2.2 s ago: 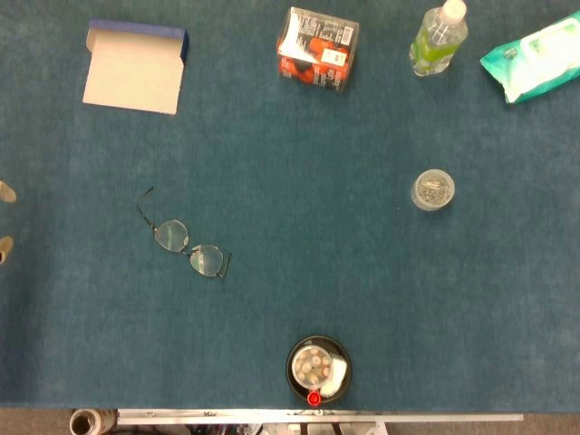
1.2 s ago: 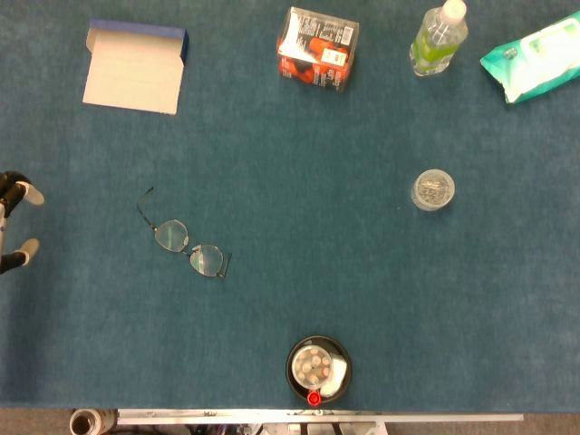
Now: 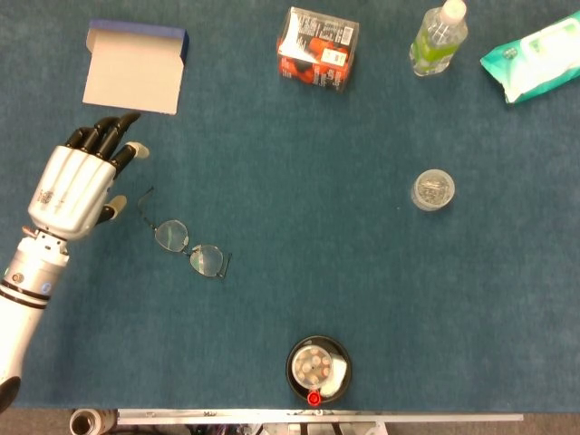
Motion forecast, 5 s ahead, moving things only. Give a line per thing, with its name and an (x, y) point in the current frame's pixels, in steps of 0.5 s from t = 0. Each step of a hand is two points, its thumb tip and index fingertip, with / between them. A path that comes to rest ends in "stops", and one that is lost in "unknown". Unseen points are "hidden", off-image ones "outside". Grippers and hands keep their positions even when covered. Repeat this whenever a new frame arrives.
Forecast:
wire-frame eyeglasses: (187, 244) (187, 244) (189, 246) (191, 251) (192, 254) stops
left robot hand: (124, 198)/(148, 155) (134, 195)/(157, 153) (149, 205)/(172, 165) (166, 224)/(190, 185) (182, 243)/(207, 207) (192, 252)/(218, 218) (195, 253)/(223, 219) (183, 257)/(212, 222) (170, 288)/(203, 250) (191, 316)/(228, 275) (212, 306)/(254, 240)

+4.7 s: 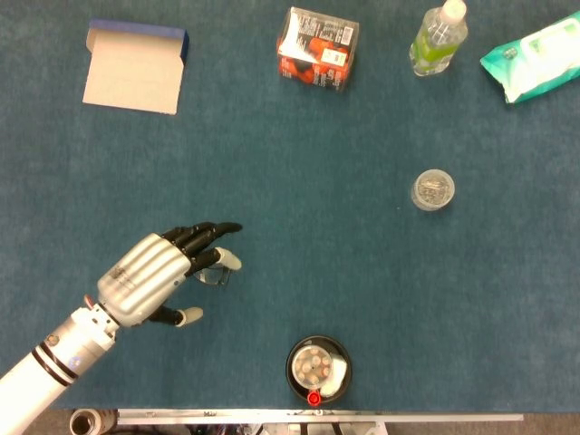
left robot hand: (202, 312)/(240, 267) (218, 303)/(263, 221) (232, 291)/(268, 206) (236, 278)/(269, 194) (228, 270)/(260, 187) (229, 279)/(263, 196) (219, 264)/(249, 181) (208, 250)/(234, 168) (199, 239)/(222, 158) (196, 235)/(221, 158) (193, 238)/(220, 161)

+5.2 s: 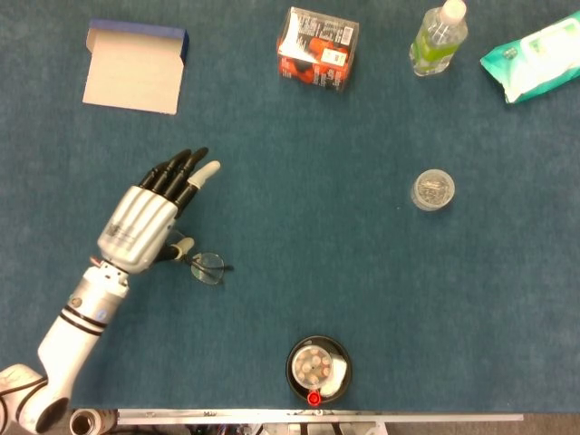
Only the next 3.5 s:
left robot hand: (192, 239)/(219, 163) (175, 236)/(199, 157) (167, 235)/(189, 156) (169, 237)/(191, 159) (164, 239)/(186, 162) (163, 240)/(185, 162) (139, 234)/(158, 151) (100, 226)/(115, 136)

